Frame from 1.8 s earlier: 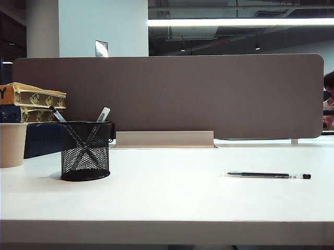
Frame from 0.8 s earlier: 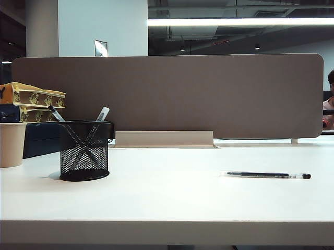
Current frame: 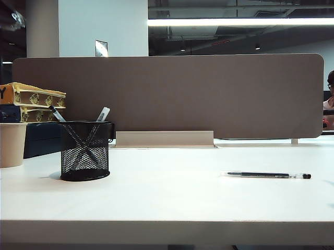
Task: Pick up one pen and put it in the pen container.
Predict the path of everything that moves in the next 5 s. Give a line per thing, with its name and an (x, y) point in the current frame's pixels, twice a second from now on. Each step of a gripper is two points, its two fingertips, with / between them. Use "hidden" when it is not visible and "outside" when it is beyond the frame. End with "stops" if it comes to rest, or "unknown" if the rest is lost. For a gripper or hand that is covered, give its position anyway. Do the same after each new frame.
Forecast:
robot's left gripper: (19, 26)/(25, 23) (44, 51)/(49, 49) (52, 68)/(58, 66) (71, 70)/(77, 67) (74, 84)/(80, 82) (76, 78)/(82, 77) (74, 93)/(80, 92) (70, 98)/(76, 98) stops
robot's right gripper: outside (327, 6)/outside (312, 49)/(323, 50) (300, 49)/(311, 50) (295, 52)/(305, 53) (291, 66)/(303, 67) (305, 98)/(314, 94) (291, 105)/(299, 102) (294, 118)/(298, 113) (301, 146)/(303, 139) (290, 148)/(295, 141)

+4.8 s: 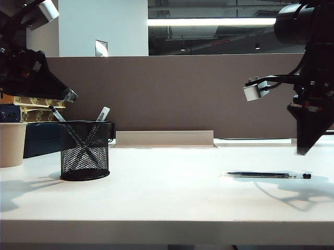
robot's right gripper: (298, 155)/(301, 148) (289, 148)/(294, 141) (285, 163)/(290, 156) (279, 168)/(286, 160) (273, 170)/(281, 163) (273, 179)/(282, 172) (276, 171)/(290, 169) (277, 176)/(291, 175) (275, 175)/(290, 177) (279, 178)/(294, 181) (283, 179)/(295, 179)

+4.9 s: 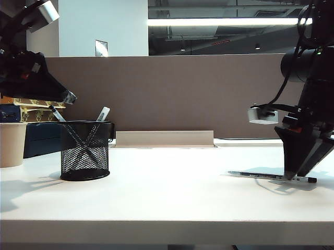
clear black gel pen: (271, 177) (270, 177) (270, 177) (270, 177) (270, 177) (270, 177) (270, 177) (271, 178) (272, 177) (271, 177) (263, 164)
robot's right gripper: (287, 180)/(298, 179) (279, 180)/(289, 181) (274, 182)/(280, 183) (261, 160)/(268, 161) (262, 162)/(270, 164) (269, 170)/(278, 172) (273, 174)/(282, 175) (275, 175)/(284, 177) (281, 183)/(286, 184) (281, 183)/(283, 183) (269, 164)/(271, 165)

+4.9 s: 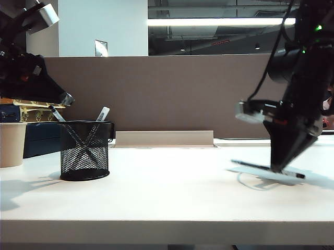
clear black gel pen: (266, 169) (251, 147) (234, 120) (216, 93) (188, 70) (164, 39) (144, 6) (130, 0) (130, 0) (130, 0) (126, 4)
robot's left gripper: (67, 101)/(73, 102) (72, 90)/(78, 90) (82, 58)/(88, 56) (89, 44)/(95, 39) (96, 19)/(100, 10) (112, 28)/(118, 12) (113, 13)/outside outside outside stops
robot's right gripper: (274, 174)/(276, 175) (260, 155)/(262, 155) (240, 119)/(242, 120) (227, 103)/(229, 105) (195, 71)/(196, 74) (158, 53)/(159, 56) (144, 9)/(145, 13) (131, 3)/(133, 7) (131, 3)/(132, 7) (131, 4)/(132, 8) outside/(134, 14)

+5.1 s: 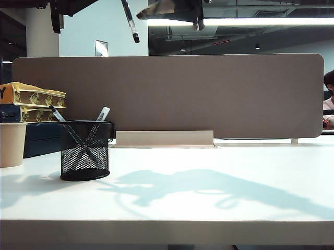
clear black gel pen: (125, 5) (119, 30) (99, 49) (86, 63) (90, 92) (90, 116) (88, 131) (96, 132) stops
robot's left gripper: outside (118, 10)/(119, 7) (97, 33)/(99, 31) (87, 49)/(89, 48) (93, 71)/(95, 70) (95, 102)/(96, 102) (94, 118)/(96, 117) (93, 119)/(98, 117) (97, 76)/(102, 73) (79, 44)/(85, 41) (50, 30)/(57, 28)
robot's right gripper: outside/(136, 19) (155, 22)/(165, 40) (177, 39)/(188, 54) (182, 47)/(193, 59) (184, 50)/(195, 62) (188, 55)/(199, 66) (193, 60)/(204, 69) (197, 65)/(209, 72) (208, 64)/(220, 70) (224, 15)/(236, 22) outside/(251, 5)

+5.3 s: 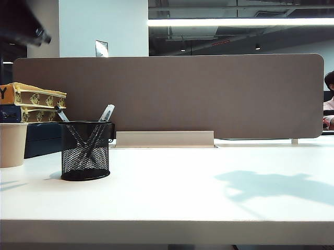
robot's left gripper: (40, 44)/(49, 42) (11, 38)/(20, 35) outside/(0, 50) outside outside outside outside outside outside outside outside
robot's right gripper: outside outside (303, 17)/(319, 26) (319, 37)/outside (307, 42)/(326, 51) (314, 65)/outside outside outside outside outside outside

